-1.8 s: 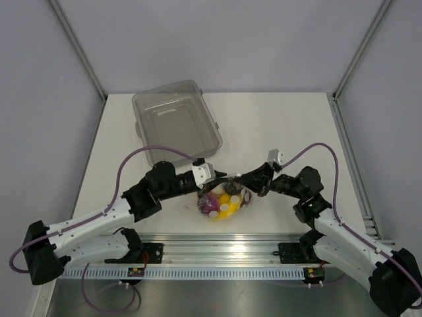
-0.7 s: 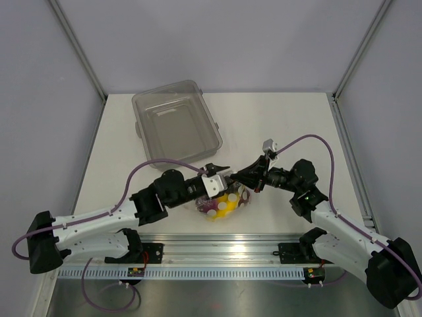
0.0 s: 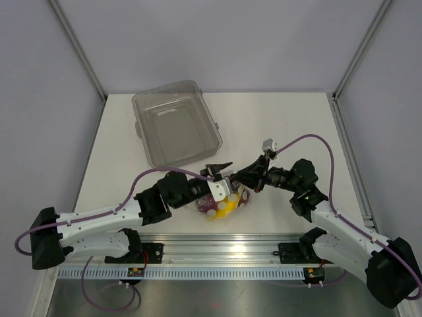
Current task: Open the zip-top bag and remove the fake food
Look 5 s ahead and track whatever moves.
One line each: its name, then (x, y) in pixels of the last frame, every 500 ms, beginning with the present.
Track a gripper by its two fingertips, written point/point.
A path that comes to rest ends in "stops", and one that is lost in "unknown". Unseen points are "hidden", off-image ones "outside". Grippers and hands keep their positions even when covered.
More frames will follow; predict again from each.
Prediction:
clear zip-top bag of fake food: (223, 196) (223, 196) (223, 196) (229, 192) (235, 188) (244, 182) (258, 175) (266, 172) (257, 169) (253, 168) (251, 168)
white toy radish with green leaves: hidden hidden hidden hidden hidden (243, 170) (255, 163) (266, 159) (258, 159) (253, 158) (253, 159)
robot's left gripper: (233, 164)/(238, 175) (237, 169)/(239, 175) (236, 168)/(237, 170) (236, 165)/(237, 167) (237, 166)/(238, 167) (235, 165)/(236, 166) (232, 163)/(232, 165) (230, 162)/(230, 163) (226, 160)/(227, 162) (223, 160)/(223, 161) (223, 160)/(223, 161)
robot's right gripper: (231, 175)/(231, 175) (231, 175)/(231, 175) (231, 175)/(231, 175) (235, 174)/(235, 174) (240, 170)/(240, 170) (253, 160)/(253, 160) (277, 151)/(277, 151) (294, 152)/(294, 152) (284, 152)/(285, 153) (279, 148)/(291, 151) (273, 138)/(289, 146)

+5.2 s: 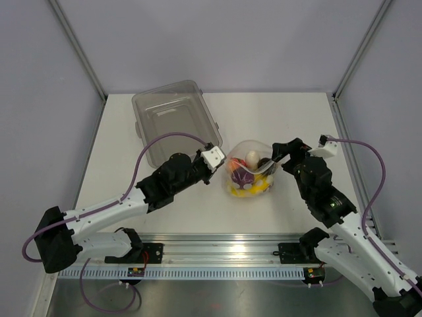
white toy radish with green leaves: (253, 160) (253, 160) (251, 162) (250, 163) (251, 162) (259, 159) (264, 157) (263, 157) (261, 158) (257, 158) (253, 159)
robot's left gripper: (223, 160)/(224, 161) (223, 160)/(224, 161) (221, 157)/(221, 159) (219, 153)/(220, 154) (216, 155)/(217, 156) (214, 151)/(221, 158) (210, 145)/(230, 158) (205, 155)/(222, 151) (215, 163)/(229, 155) (227, 173)/(239, 166) (225, 169)/(233, 163)
robot's right gripper: (275, 144)/(291, 153) (267, 147)/(282, 149) (257, 152)/(265, 151) (250, 155)/(259, 152) (256, 149)/(257, 148) (270, 144)/(270, 144) (272, 145)/(272, 145) (271, 147)/(271, 147) (267, 147)/(267, 147) (261, 151)/(261, 151) (257, 150)/(257, 150)

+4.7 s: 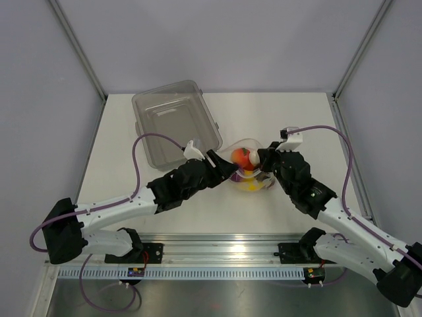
clear zip-top bag of fake food: (248, 166) (245, 166) (242, 166) (240, 166) (239, 166) (243, 165) (254, 160) (269, 156) (263, 163) (257, 164) (256, 165)
robot's left gripper: (227, 172)/(237, 166) (223, 166)/(230, 161) (221, 166)/(227, 162) (222, 164)/(222, 164) (219, 165)/(219, 165) (217, 163)/(217, 163) (232, 147)/(232, 147) (234, 150)/(234, 150) (226, 165)/(239, 163) (223, 162)/(239, 163) (230, 162)/(243, 165)
robot's right gripper: (259, 150)/(259, 150) (255, 151)/(255, 151) (253, 152)/(253, 152) (252, 152)/(252, 152) (257, 148)/(257, 148) (265, 146)/(265, 146) (273, 139)/(273, 139) (281, 133)/(281, 133) (267, 148)/(267, 148) (257, 153)/(257, 153) (255, 154)/(255, 154)

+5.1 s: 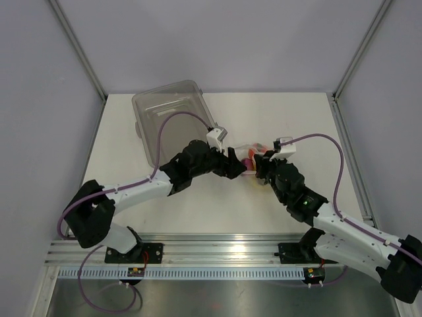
robot's left gripper: (232, 161)/(246, 167) (235, 157)/(251, 164) (237, 155)/(253, 162) (243, 156)/(257, 162) (247, 157)/(258, 161) (252, 163)/(259, 166) (245, 159)/(260, 165) (246, 161)/(261, 167) (246, 162)/(256, 165) (242, 157)/(258, 163) (246, 158)/(259, 163)

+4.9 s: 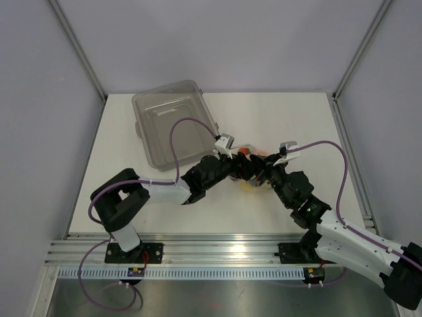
white toy radish with green leaves: (256, 160) (256, 160) (253, 160) (247, 158) (235, 154) (222, 150) (199, 141) (180, 140) (178, 141) (180, 146) (183, 154)
robot's left gripper: (246, 158)/(260, 164) (248, 158)/(256, 161) (244, 156)/(252, 159) (234, 154)/(243, 157) (219, 150)/(228, 151) (204, 147)/(212, 146) (182, 144)/(188, 142) (162, 145)/(168, 140) (163, 144)/(169, 138) (162, 147)/(173, 137) (164, 148)/(176, 138)
robot's right gripper: (251, 155)/(251, 155) (251, 155)/(251, 155) (258, 152)/(258, 152) (264, 153)/(264, 153) (266, 153)/(266, 153) stops

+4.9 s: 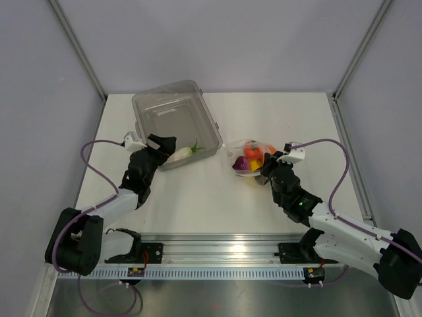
clear zip-top bag of fake food: (252, 162) (252, 161) (252, 160) (252, 161) (253, 162) (255, 164) (257, 167) stops
robot's left gripper: (162, 148)/(174, 137) (187, 143)/(203, 141) (216, 146)/(233, 154) (229, 150)/(246, 160) (237, 153)/(253, 163) (237, 155)/(253, 164) (232, 157)/(248, 166) (228, 156)/(244, 165) (233, 160)/(249, 170) (233, 156)/(251, 168) (236, 153)/(254, 165)
robot's right gripper: (267, 153)/(267, 153) (265, 152)/(265, 152) (262, 152)/(262, 152) (260, 153)/(260, 153) (258, 153)/(260, 153) (262, 150)/(268, 151) (264, 148)/(275, 152) (262, 141)/(275, 147) (256, 134)/(266, 140) (247, 141)/(257, 145) (242, 145)/(252, 148)

